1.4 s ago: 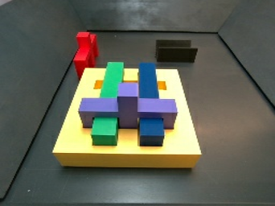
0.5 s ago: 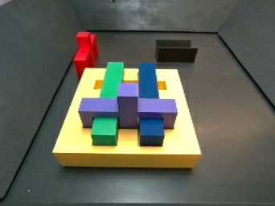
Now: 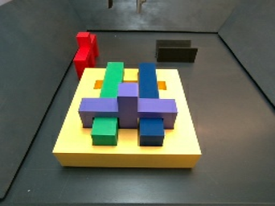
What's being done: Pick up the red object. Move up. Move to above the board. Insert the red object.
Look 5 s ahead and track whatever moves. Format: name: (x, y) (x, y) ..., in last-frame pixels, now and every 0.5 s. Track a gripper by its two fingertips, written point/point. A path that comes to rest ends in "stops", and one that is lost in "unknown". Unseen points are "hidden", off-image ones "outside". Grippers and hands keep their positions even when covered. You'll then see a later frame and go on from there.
robot gripper: (110, 8)/(139, 13) (105, 17)/(128, 25) (101, 25)/(117, 36) (96, 32)/(106, 46) (93, 35)/(95, 49) (89, 35)/(85, 49) (87, 36)/(82, 49) (87, 36)/(82, 49) (88, 36)/(82, 49) (87, 38)/(83, 47) (86, 40)/(84, 45)

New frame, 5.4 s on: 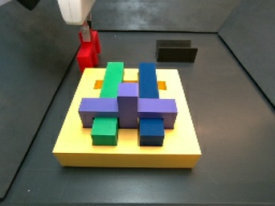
red three-pronged block: (89, 49) (89, 50) (82, 20) hidden (137, 0) (145, 0) (143, 0) (136, 0) (133, 0) (131, 6) (128, 20)

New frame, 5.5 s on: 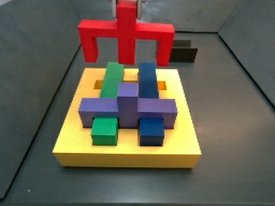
red three-pronged block: (126, 35) (124, 39) (128, 46) (135, 50) (134, 50) (133, 50) (129, 51) (128, 58) (128, 65) stops
robot gripper: (115, 18)/(139, 18) (113, 22)/(137, 24) (117, 30)/(141, 32) (124, 35)/(147, 36) (123, 35)/(146, 36) (121, 36)/(144, 36) (118, 37)/(140, 37) (117, 45)/(139, 45) (118, 52)/(139, 53) (120, 53)/(141, 54) (120, 53)/(141, 54)

